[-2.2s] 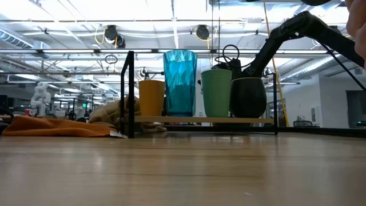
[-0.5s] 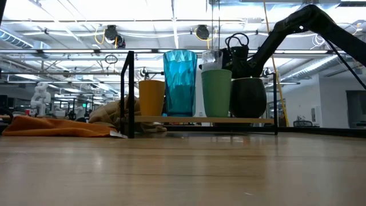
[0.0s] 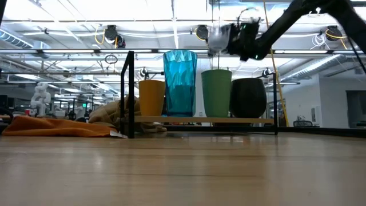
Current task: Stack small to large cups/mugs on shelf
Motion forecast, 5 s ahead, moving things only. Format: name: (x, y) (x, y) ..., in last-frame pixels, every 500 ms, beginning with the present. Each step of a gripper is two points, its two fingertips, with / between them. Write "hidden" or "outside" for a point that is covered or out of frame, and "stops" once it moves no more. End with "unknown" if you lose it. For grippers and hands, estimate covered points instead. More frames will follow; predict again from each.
clear footed mug with cloudy white liquid: (218, 41) hidden hidden (280, 22) (290, 46) (294, 67) (294, 71) (295, 76) (292, 77) (279, 72) (274, 81)
robot's right gripper: (206, 41)/(206, 41) outside outside (266, 30)/(266, 30) (271, 54)/(271, 54) (274, 73)/(274, 73) (271, 61)/(271, 61) (270, 78)/(270, 78) (267, 86)/(267, 86) (258, 81)/(258, 81) (255, 89)/(255, 89)

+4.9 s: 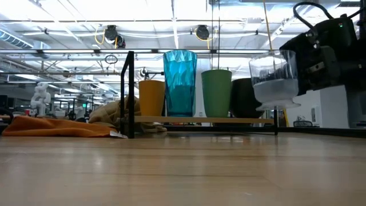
clear footed mug with cloudy white liquid: (274, 80) (273, 87) (272, 94) (274, 106) (277, 114) (277, 115) stops
robot's right gripper: (255, 86)/(255, 86) (254, 99)/(254, 99) (255, 100)/(254, 101) (257, 107)/(257, 108) (259, 110)/(257, 111) (260, 108)/(254, 112) (266, 115)/(261, 118) (267, 118)/(261, 124) (267, 117)/(260, 123) (261, 110)/(256, 114) (258, 38)/(250, 50)

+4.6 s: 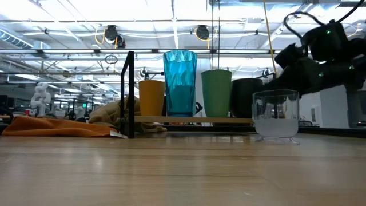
clear footed mug with cloudy white liquid: (276, 117) (276, 117) (276, 117) (276, 117) (276, 117) (276, 117) (276, 117) (276, 117) (276, 117) (276, 117) (283, 110)
robot's right gripper: (261, 102)/(255, 107) (256, 23)/(249, 36) outside/(263, 7) outside/(306, 11) (287, 36)/(275, 56) (274, 67)/(268, 80) (273, 82)/(268, 95) (270, 93)/(266, 106) (274, 101)/(270, 112) (272, 104)/(270, 110) (274, 108)/(274, 108)

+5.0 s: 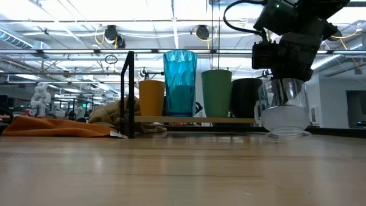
clear footed mug with cloudy white liquid: (283, 110) (226, 20) (217, 14) (211, 43) (212, 61) (209, 75) (206, 91) (205, 101) (205, 105) stops
robot's right gripper: (274, 108)/(274, 108) (228, 17)/(228, 17) (221, 14)/(221, 14) (214, 42)/(214, 42) (213, 58)/(213, 58) (210, 74)/(210, 74) (207, 88)/(207, 89) (209, 96)/(209, 96) (209, 101)/(209, 101) (209, 101)/(209, 101) (207, 85)/(209, 87)

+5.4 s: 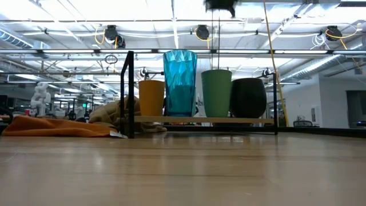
robot's right gripper: (202, 11)/(204, 16) outside outside outside outside (271, 36)/(268, 42) (272, 68)/(269, 73) (290, 34)/(284, 41) (281, 44)/(279, 48) (281, 48)/(279, 50) (280, 55)/(280, 55)

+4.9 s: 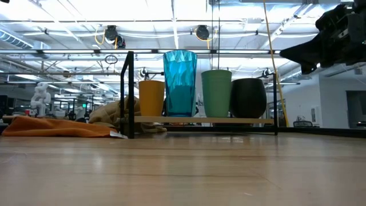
robot's left gripper: outside outside (29, 3)/(33, 2) (54, 34)/(58, 33) (75, 63)/(78, 62) (93, 65)/(95, 64) (98, 63)/(98, 61) (91, 63)/(88, 60) (94, 50)/(94, 49) (87, 41)/(87, 41) (85, 40)/(84, 40)

